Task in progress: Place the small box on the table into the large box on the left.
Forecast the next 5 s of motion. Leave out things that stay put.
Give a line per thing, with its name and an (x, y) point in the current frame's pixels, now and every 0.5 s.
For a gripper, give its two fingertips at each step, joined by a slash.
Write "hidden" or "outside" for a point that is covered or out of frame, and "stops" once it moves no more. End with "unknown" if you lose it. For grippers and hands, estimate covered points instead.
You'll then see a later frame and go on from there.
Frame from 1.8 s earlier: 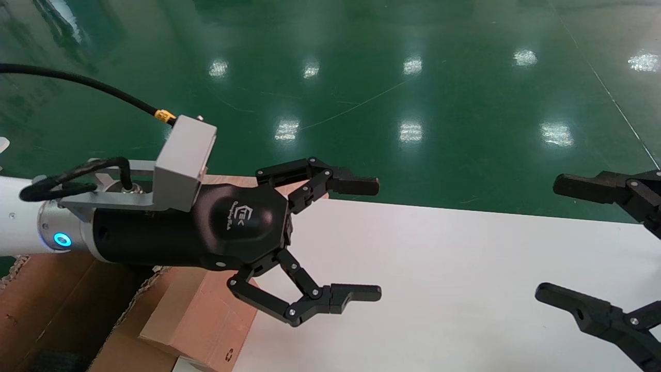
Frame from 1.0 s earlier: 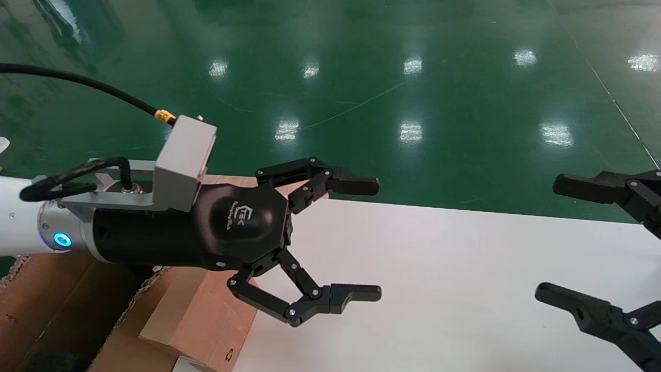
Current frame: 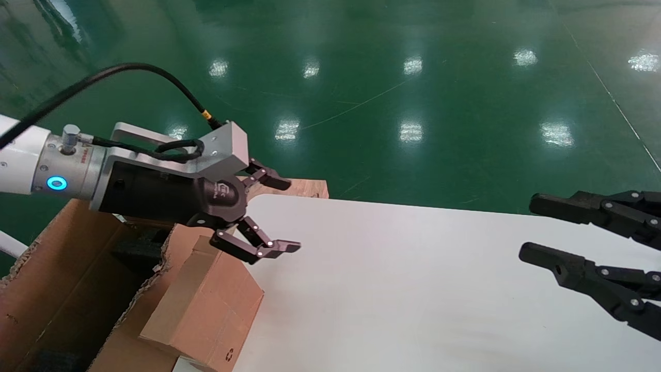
left gripper: (299, 246)/(290, 185) (245, 265)/(242, 207) (252, 259)/(251, 200) (250, 261)/(246, 205) (233, 265)/(228, 211) (217, 280)/(213, 225) (241, 279)/(234, 223) (238, 281)/(232, 225) (226, 285)/(219, 237) (215, 290)/(205, 249) (212, 296)/(200, 257)
right gripper: (521, 252)/(531, 204) (522, 235)/(526, 219) stops

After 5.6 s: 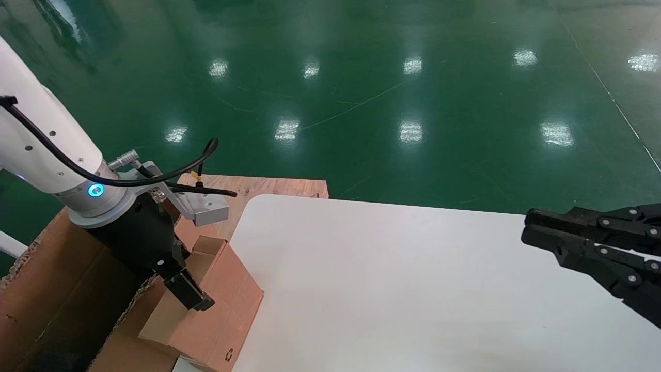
small cardboard box: (203, 307) (201, 309) (213, 204) (162, 205) (101, 225) (53, 251) (65, 265) (66, 269) (59, 280) (48, 293) (37, 306)
left gripper: (210, 305)/(196, 267) (208, 299)/(196, 277) (208, 201)/(200, 185) (146, 199)/(137, 186) (74, 213)/(64, 204) (22, 237)/(10, 229) (59, 254)/(48, 242) (68, 258)/(57, 246) (57, 270)/(46, 258) (40, 280)/(30, 268) (23, 292)/(13, 280)
right gripper: (522, 236)/(526, 218) (521, 257)/(533, 202) (531, 281)/(547, 189) (533, 287)/(551, 186) (535, 289)/(553, 186) stops

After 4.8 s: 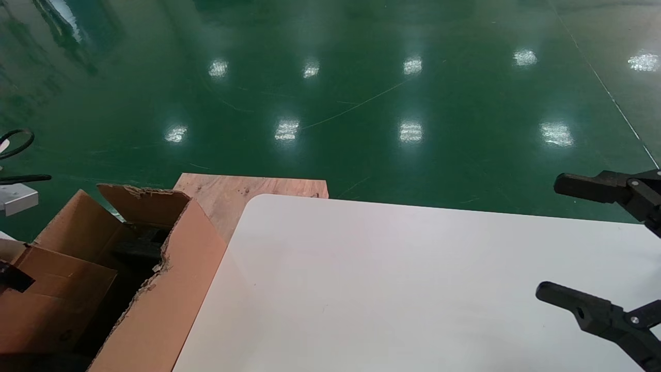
small cardboard box: (41, 300) (34, 308) (32, 306) (33, 306) (56, 304) (97, 305) (111, 312) stops
left gripper: (30, 284)/(21, 273) (18, 295)/(9, 283) (14, 294)/(5, 282) (13, 293)/(3, 281) (10, 294)/(1, 277) (24, 284)/(10, 261) (93, 230)/(66, 213) (150, 188)/(117, 164) (217, 207)/(190, 172) (305, 242)/(289, 196) (361, 271)/(353, 203)

